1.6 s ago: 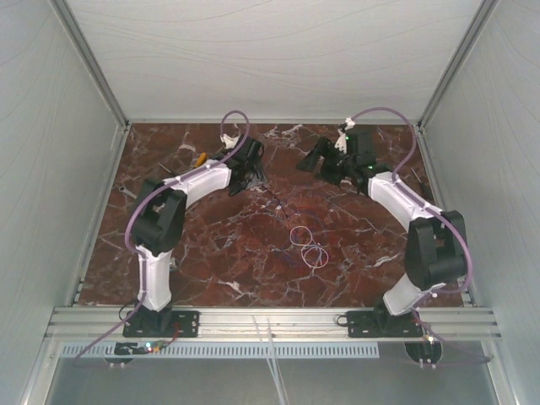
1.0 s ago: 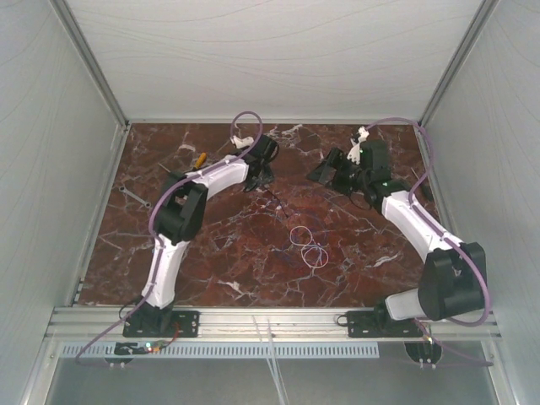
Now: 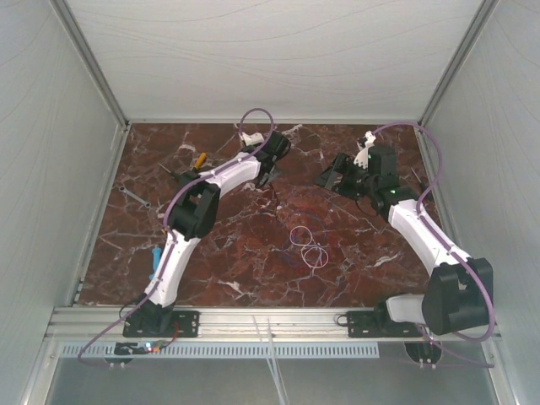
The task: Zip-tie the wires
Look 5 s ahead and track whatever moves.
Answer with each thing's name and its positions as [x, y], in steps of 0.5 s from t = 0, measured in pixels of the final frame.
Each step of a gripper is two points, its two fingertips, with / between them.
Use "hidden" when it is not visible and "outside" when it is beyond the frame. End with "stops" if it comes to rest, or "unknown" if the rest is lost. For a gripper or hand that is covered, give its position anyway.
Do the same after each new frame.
black zip tie: [273, 192] [278, 177] [283, 162] [289, 155] [295, 178] [297, 184] [300, 182] [304, 181] [316, 183] stops
left gripper: [267, 182]/[273, 177] [275, 168]/[279, 163] [283, 153]/[285, 149] [293, 149]/[293, 146] [298, 178]/[297, 175] [297, 186]/[294, 183] [302, 193]/[290, 179] [310, 207]/[284, 173] [292, 208]/[253, 179] [286, 199]/[247, 184] [288, 190]/[246, 179]
right gripper: [315, 183]/[336, 192] [314, 182]/[334, 195] [313, 181]/[333, 198] [305, 183]/[326, 204] [293, 179]/[313, 202] [295, 172]/[311, 193] [298, 171]/[308, 188] [300, 170]/[307, 182] [318, 172]/[323, 182] [329, 171]/[332, 180] [333, 171]/[336, 182]

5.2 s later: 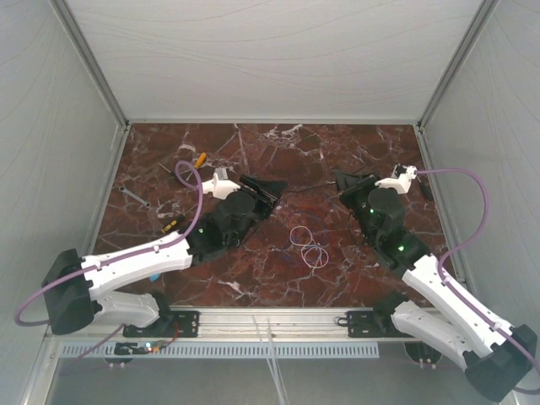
black zip tie: [322, 185] [321, 189] [302, 194] [275, 201] [266, 222] [283, 249] [287, 248] [290, 240] [292, 233] stops
left gripper: [287, 184]/[245, 176] [286, 187]/[272, 182] [273, 182]/[272, 179] [258, 180]/[258, 177] [267, 211]/[267, 208] [279, 222]/[279, 219] [282, 224]/[281, 211] [287, 228]/[286, 212] [293, 232]/[293, 225] [295, 236]/[295, 233] [294, 241]/[294, 237]
right gripper: [335, 173]/[338, 186] [334, 178]/[339, 196] [329, 189]/[337, 212] [319, 204]/[328, 229] [304, 219]/[295, 238] [279, 240]/[277, 244] [280, 232]/[281, 235] [285, 222]/[285, 226] [285, 217]/[286, 220] [288, 210]/[288, 214] [294, 203]/[292, 207]

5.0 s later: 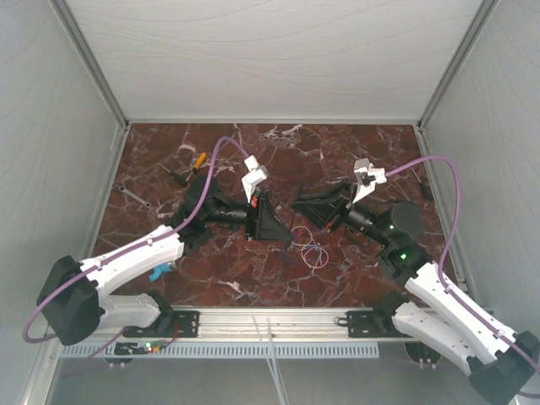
black zip tie: [292, 230] [292, 231] [293, 232] [293, 234] [293, 235] [294, 237] [294, 238] [294, 240] [294, 241] stops
left gripper: [294, 240]/[294, 237] [292, 241]/[292, 238] [290, 242]/[290, 239] [288, 243]/[288, 240] [286, 244]/[286, 241] [285, 245]/[284, 242] [283, 246]/[282, 243] [281, 247]/[280, 244] [279, 248]/[278, 245] stops
right gripper: [294, 202]/[292, 207] [296, 205]/[295, 209] [299, 208]/[298, 212] [302, 211]/[302, 215] [305, 213]/[305, 217] [308, 216]/[308, 220] [311, 219]/[311, 223] [313, 221]/[315, 225] [316, 224]/[318, 228] [319, 227]/[321, 231] [322, 229]/[324, 234]

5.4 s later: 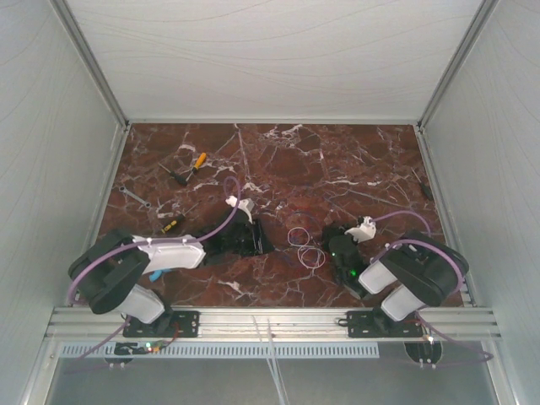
bundle of white and blue wires: [303, 242] [301, 244] [299, 245] [297, 247] [295, 248] [293, 250] [291, 251] [289, 253] stops
right gripper: [324, 231]/[327, 235] [324, 233]/[326, 237] [323, 234]/[326, 238] [323, 235]/[325, 240] [323, 237]/[325, 241] [323, 238]/[324, 242] [322, 239]/[324, 244] [322, 241]/[323, 245] [322, 242]/[323, 246] stops

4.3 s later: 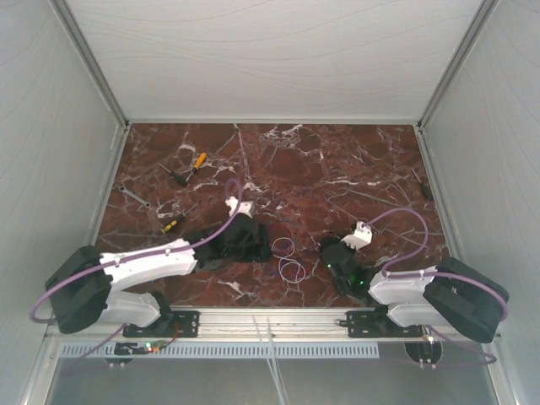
right gripper: [321, 243]/[322, 247] [321, 244]/[322, 249] [320, 246]/[321, 250] [320, 247]/[321, 251] [319, 249]/[320, 252] [318, 250]/[320, 254] [318, 251]/[319, 255] [317, 253]/[318, 256] [316, 254]/[318, 258] stops

